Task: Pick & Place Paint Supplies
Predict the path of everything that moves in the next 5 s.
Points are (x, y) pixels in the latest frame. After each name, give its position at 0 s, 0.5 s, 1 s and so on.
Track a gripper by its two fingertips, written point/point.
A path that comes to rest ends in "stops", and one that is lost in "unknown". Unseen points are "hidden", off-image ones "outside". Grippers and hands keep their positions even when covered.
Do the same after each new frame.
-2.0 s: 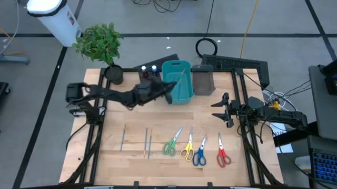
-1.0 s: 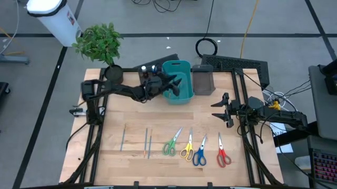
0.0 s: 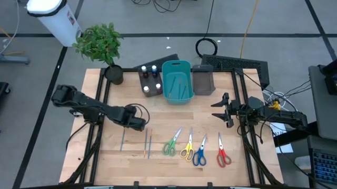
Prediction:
thin blue paintbrush: (123, 137) (123, 137) (128, 132) (133, 128) (158, 108) (172, 95) (178, 91) (178, 89) (176, 85) (176, 86) (173, 87)
robot's left gripper: (129, 121)/(136, 123) (123, 126)/(130, 127) (125, 127)/(126, 127) (138, 116)/(138, 116) (163, 102)/(163, 102) (176, 89)/(176, 89) (180, 86)/(180, 86) (180, 85)/(180, 85) (177, 74)/(177, 74) (178, 78)/(178, 78) (175, 73)/(178, 77)
robot's right gripper: (212, 114)/(211, 106) (212, 114)/(211, 107) (212, 114)/(211, 106) (212, 114)/(211, 106) (211, 114)/(211, 107) (214, 111)/(213, 103) (211, 98)/(213, 91) (196, 95)/(197, 88) (189, 94)/(191, 88) stops

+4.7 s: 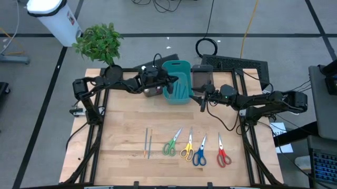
blue paintbrush with orange bristles: (145, 143) (145, 143) (145, 143) (145, 143) (145, 143) (145, 143) (147, 138) (150, 132) (152, 127) (165, 117) (175, 111)
thin blue paintbrush: (150, 144) (150, 144) (150, 144) (150, 144) (150, 144) (150, 144) (152, 146) (154, 149) (156, 152) stops
robot's left gripper: (177, 77)/(178, 78) (173, 73)/(177, 79) (155, 112)/(158, 119) (147, 141)/(148, 150) (142, 149)/(147, 156) (138, 150)/(145, 154) (139, 149)/(141, 150) (139, 146)/(140, 146) (144, 133)/(144, 133) (160, 116)/(160, 116) (166, 111)/(166, 111)
robot's right gripper: (189, 94)/(191, 88) (191, 94)/(192, 88) (197, 96)/(198, 89) (196, 99)/(197, 92) (196, 98)/(197, 91) (196, 97)/(197, 90) (196, 97)/(197, 90) (196, 97)/(197, 90) (196, 97)/(197, 91) (191, 110)/(191, 103) (184, 112)/(184, 106)

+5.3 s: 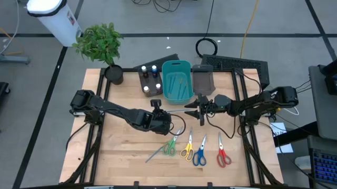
blue paintbrush with orange bristles: (176, 111) (177, 111) (177, 110) (177, 107) (177, 102) (177, 97) (179, 91) (184, 86) (184, 88) stops
robot's left gripper: (166, 111)/(166, 111) (166, 111)/(166, 111) (166, 111)/(166, 111) (166, 111)/(166, 111) (166, 105)/(167, 108) (160, 99)/(165, 107) (150, 105)/(155, 111) (150, 103)/(156, 108) (153, 103)/(159, 109) (157, 118)/(161, 124) (160, 146)/(161, 153)
robot's right gripper: (184, 111)/(184, 106) (184, 110)/(184, 107) (184, 109)/(184, 107) (184, 108)/(184, 108) (184, 108)/(184, 108) (182, 101)/(182, 101) (184, 79)/(185, 79) (187, 78)/(187, 78) (178, 83)/(180, 80) (178, 92)/(178, 86) (186, 108)/(185, 102)

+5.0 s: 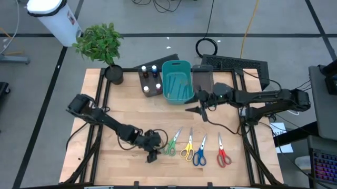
thin blue paintbrush: (156, 152) (159, 155) (159, 155) (157, 155) (156, 155) (145, 149) (130, 142) (122, 138) hidden hidden hidden
robot's left gripper: (160, 146)/(161, 153) (156, 144)/(159, 150) (155, 141)/(158, 148) (161, 156)/(161, 157) (158, 156)/(158, 156) (146, 135)/(146, 136) (122, 129)/(128, 130) (121, 128)/(125, 129) (124, 127)/(125, 127) (138, 123)/(138, 123) (158, 116)/(158, 116)
robot's right gripper: (186, 108)/(185, 102) (190, 113)/(190, 108) stops

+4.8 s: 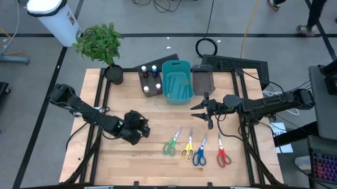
thin blue paintbrush: hidden (165, 112) (170, 112) (173, 113) (170, 113) (167, 113) (164, 117) (170, 117) stops
robot's left gripper: (148, 120)/(148, 120) (167, 108)/(167, 108) (169, 104)/(169, 104) (159, 109)/(160, 112) (153, 112)/(155, 117) (153, 118)/(153, 118) (157, 120)/(157, 120) (160, 117)/(160, 117) stops
robot's right gripper: (191, 113)/(191, 108) (187, 107)/(187, 100) (177, 106)/(176, 98) (175, 112)/(175, 105) (175, 112)/(175, 105) (176, 113)/(175, 106) (176, 115)/(175, 107) (178, 122)/(177, 114) (178, 117)/(178, 111) (178, 115)/(178, 112) (179, 114)/(179, 114)

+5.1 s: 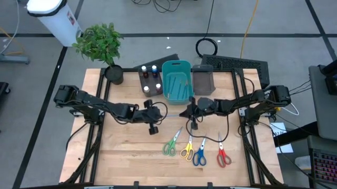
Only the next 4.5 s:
thin blue paintbrush: (170, 116) (176, 98) (180, 81) (183, 88) stops
robot's left gripper: (162, 116)/(162, 117) (165, 107)/(167, 112) (166, 107)/(167, 112) (167, 108)/(168, 113) (168, 108)/(169, 112) (169, 107)/(170, 112) (156, 112)/(156, 118) (142, 107)/(142, 112) (137, 103)/(137, 107) (137, 100)/(137, 104)
robot's right gripper: (179, 114)/(179, 114) (183, 96)/(183, 96) (187, 85)/(188, 85) (182, 88)/(185, 84) (195, 110)/(194, 103) (207, 128)/(204, 122) (221, 137)/(217, 132) (226, 142)/(221, 137) (236, 152)/(230, 147) (234, 188)/(225, 179)

